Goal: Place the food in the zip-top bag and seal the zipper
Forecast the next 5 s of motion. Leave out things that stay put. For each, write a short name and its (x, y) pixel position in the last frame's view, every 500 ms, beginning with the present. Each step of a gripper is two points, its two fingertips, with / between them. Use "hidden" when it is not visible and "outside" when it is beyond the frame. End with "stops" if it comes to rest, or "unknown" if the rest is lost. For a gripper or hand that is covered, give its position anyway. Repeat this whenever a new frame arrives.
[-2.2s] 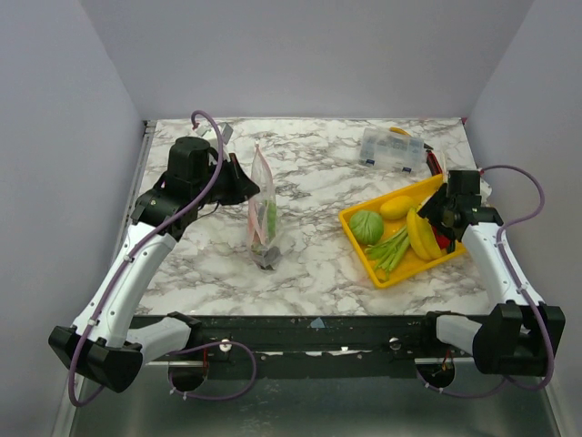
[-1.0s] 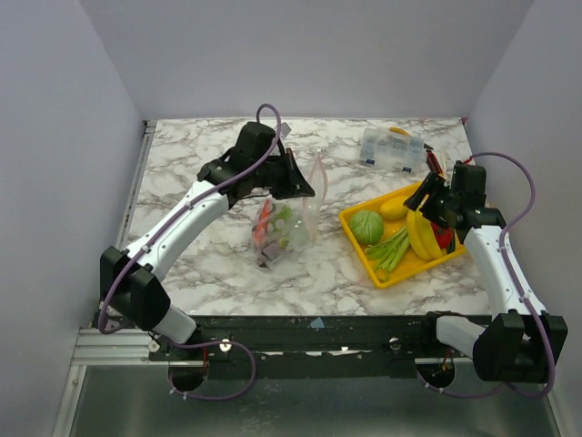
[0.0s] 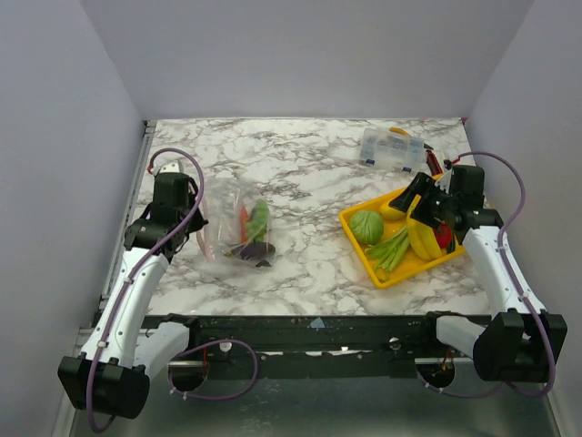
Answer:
clear zip-top bag: (236, 223) (247, 209) (265, 211) (278, 220) (275, 218) (270, 216) (271, 217) (276, 222) (280, 226) (279, 223) (274, 218)
red tomato: (440, 235) (440, 235) (440, 235) (440, 235) (438, 234) (436, 233) (412, 206) (353, 176) (302, 176) (298, 192) (285, 212)
robot's left gripper: (198, 216)/(198, 216) (233, 187)/(234, 187) (259, 192)/(259, 192) (283, 208)/(283, 208) (278, 199)/(278, 199) (277, 194)/(277, 194) (275, 191)/(275, 191) (301, 198)/(301, 198) (301, 199)/(301, 199) (288, 197)/(288, 197) (284, 186)/(284, 186)
robot's right gripper: (392, 203)/(411, 214) (383, 206)/(401, 217) (403, 201)/(423, 218) (426, 205)/(444, 224) (446, 223)/(461, 244) (430, 224)/(442, 242) (447, 199)/(461, 216) (336, 171)/(347, 175) (296, 180)/(306, 181) (295, 191)/(313, 191) (280, 214)/(302, 206)

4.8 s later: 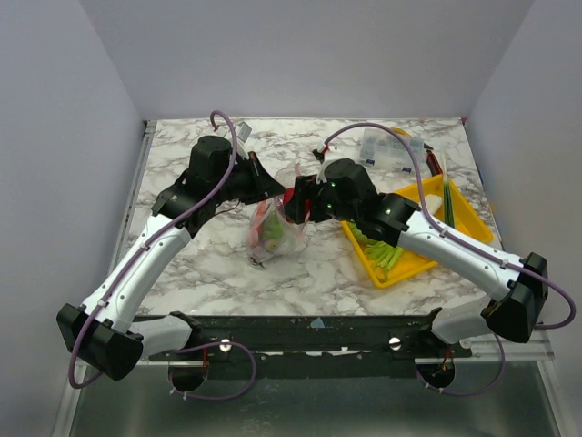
red tomato: (292, 202) (276, 228) (275, 229) (275, 229) (275, 229) (275, 229) (275, 229) (275, 229) (275, 229) (289, 232) (287, 227)
yellow lemon: hidden hidden (397, 208) (397, 208) (397, 208) hidden hidden hidden (316, 171) (309, 189) (314, 203)
robot's left gripper: (285, 188)/(285, 188) (282, 188)/(282, 188) (275, 187)/(275, 187) (275, 188)/(275, 188) (275, 189)/(276, 189) (276, 190)/(276, 190) (276, 190)/(276, 190) (276, 190)/(276, 190) (277, 190)/(277, 190) (299, 208)/(299, 208) (301, 198)/(301, 198)
robot's right gripper: (286, 208)/(306, 203) (278, 203)/(310, 194) (365, 166)/(396, 176) (389, 204)/(408, 223) (393, 206)/(404, 223) (389, 204)/(401, 223) (391, 208)/(399, 221) (391, 190)/(400, 198) (324, 185)/(332, 186) (307, 197)/(315, 200) (312, 220)/(321, 225)

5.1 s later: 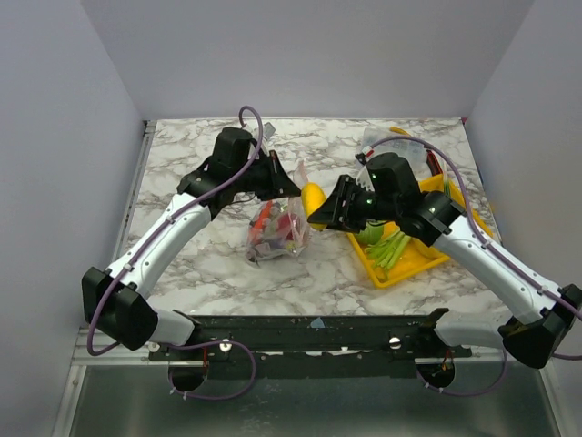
clear zip-top bag: (278, 222) (280, 220) (284, 223) (255, 206) (245, 204) (261, 224) (271, 237) (273, 237) (270, 244) (267, 237) (267, 237)
red tomato: (286, 226) (286, 224) (289, 228) (261, 214) (248, 210) (259, 222) hidden hidden hidden hidden hidden
yellow lemon: (315, 205) (311, 205) (309, 208) (346, 206) (354, 217) (320, 246) (307, 250) (301, 242) (291, 252) (289, 238) (285, 232)
robot's left gripper: (301, 192)/(301, 192) (304, 187)/(304, 187) (300, 198)/(300, 198) (267, 175)/(267, 175) (265, 168)/(265, 168) (298, 210)/(298, 210) (297, 221)/(297, 221) (296, 221)/(296, 221) (286, 219)/(286, 219) (291, 221)/(291, 221) (295, 228)/(295, 228)
robot's right gripper: (311, 221)/(321, 225) (307, 241)/(319, 243) (305, 235)/(318, 235) (323, 233)/(336, 233) (355, 219)/(368, 222) (321, 270)/(333, 268) (311, 273)/(323, 269) (313, 272)/(325, 268) (297, 276)/(309, 273) (286, 253)/(297, 253) (288, 250)/(298, 249)

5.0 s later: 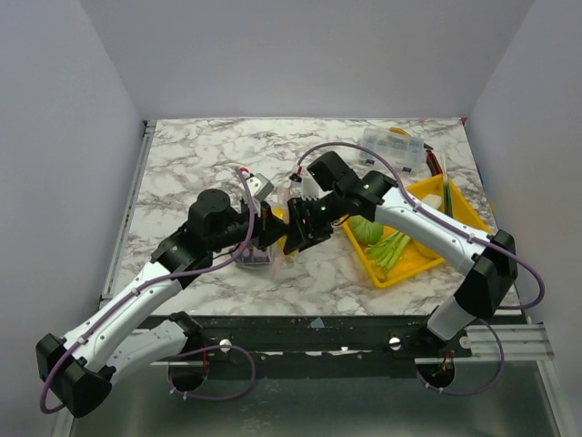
clear zip-top bag: (267, 237) (274, 229) (277, 231) (267, 246) (270, 242) (274, 240) (273, 240) (273, 239) (275, 241) (276, 245) (272, 248)
red tomato: hidden hidden (270, 243) (264, 255) (265, 251) (267, 253) (265, 254) (263, 255) (264, 256) (263, 258) (258, 255)
yellow lemon: (285, 231) (274, 214) (262, 212) (248, 236) (251, 232) (260, 231) (260, 231) (262, 232) (267, 235) (273, 237) hidden
green cabbage: (366, 227) (366, 227) (366, 227) (366, 227) (366, 227) (366, 227) (370, 224) (363, 210) (326, 196) (300, 214) (290, 231)
robot's left gripper: (293, 229)/(293, 229) (287, 223)/(287, 223) (280, 203)/(280, 203) (254, 190)/(254, 190) (292, 211)/(292, 211) (296, 213)/(296, 213) (295, 211)/(295, 212) (294, 212)/(295, 212) (293, 211)/(293, 211) (280, 215)/(280, 215) (270, 221)/(270, 221)
robot's right gripper: (287, 249)/(297, 247) (271, 224)/(279, 228) (267, 196)/(284, 209) (332, 192)/(361, 200) (361, 217)/(388, 230) (357, 218)/(383, 231) (366, 222)/(375, 226) (376, 190)/(379, 191) (331, 193)/(334, 194) (293, 217)/(297, 218) (287, 227)/(292, 227)

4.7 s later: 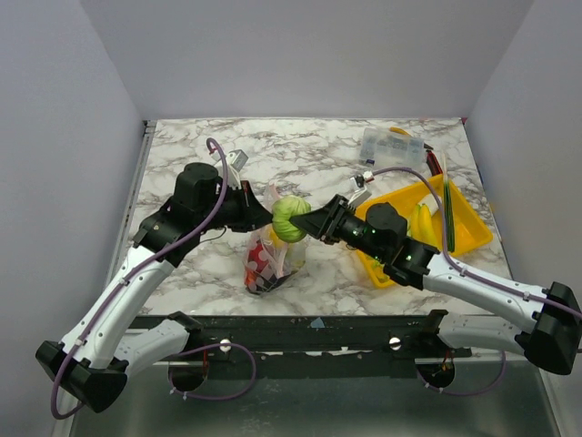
clear zip-top bag: (275, 246) (269, 250) (261, 246) (274, 239) (269, 237) (271, 235) (269, 232) (262, 231) stops
red tomato: (260, 258) (256, 253) (246, 247) hidden (246, 236) (256, 242) (256, 243) (247, 239) stops
green cabbage: (292, 218) (288, 241) (276, 247) (279, 235) (279, 233) (276, 231) (273, 229) stops
robot's left gripper: (276, 217)/(276, 217) (271, 218)/(271, 218) (282, 210)/(282, 210) (281, 216)/(281, 216) (280, 211)/(280, 211) (271, 206)/(271, 206) (270, 199)/(270, 199) stops
robot's right gripper: (291, 221)/(295, 222) (288, 233)/(294, 232) (278, 244)/(285, 241) (271, 231)/(281, 230) (278, 221)/(286, 226) (270, 223)/(300, 228) (279, 224)/(307, 223) (255, 221)/(285, 220) (257, 227)/(290, 220) (257, 223)/(291, 216) (305, 233)/(318, 233)

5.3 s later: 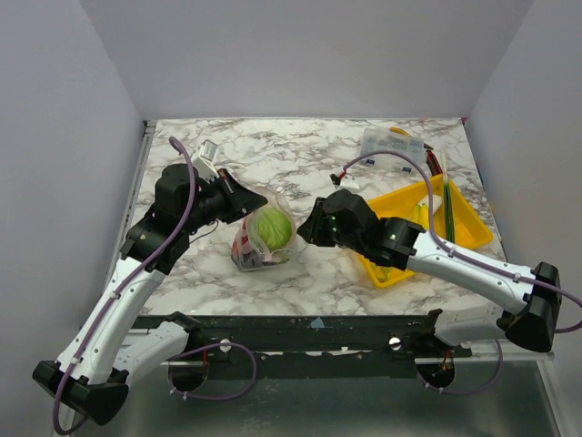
clear zip-top bag: (263, 232) (261, 230) (255, 225) (234, 231) (236, 235) (239, 234) (241, 235) stops
red tomato: (249, 241) (249, 242) (247, 240) (217, 250) (214, 251) (215, 252) (216, 252) stops
green cabbage: (272, 229) (267, 225) (255, 219) (240, 234) (245, 237) (246, 237) (249, 239) (249, 239) (251, 241) stops
yellow banana bunch: (425, 232) (425, 232) (425, 232) (425, 232) (425, 232) (425, 232) (422, 229) (392, 193) (385, 209) (383, 201) (376, 171)
robot's left gripper: (266, 199)/(266, 198) (265, 199)/(265, 199) (234, 188)/(235, 188) (206, 192)/(206, 192) (232, 198)/(232, 198) (247, 197)/(247, 197) (253, 200)/(253, 200) (253, 200)/(253, 200) (251, 201)/(251, 201) (253, 203)/(253, 203) (259, 205)/(259, 205)
robot's right gripper: (299, 229)/(305, 230) (289, 232)/(290, 232) (274, 205)/(274, 205) (263, 202)/(263, 202) (292, 204)/(310, 202) (418, 215)/(448, 231) (419, 221)/(429, 225) (394, 184)/(400, 187) (378, 194)/(401, 204) (380, 212)/(389, 215) (352, 172)/(356, 172)

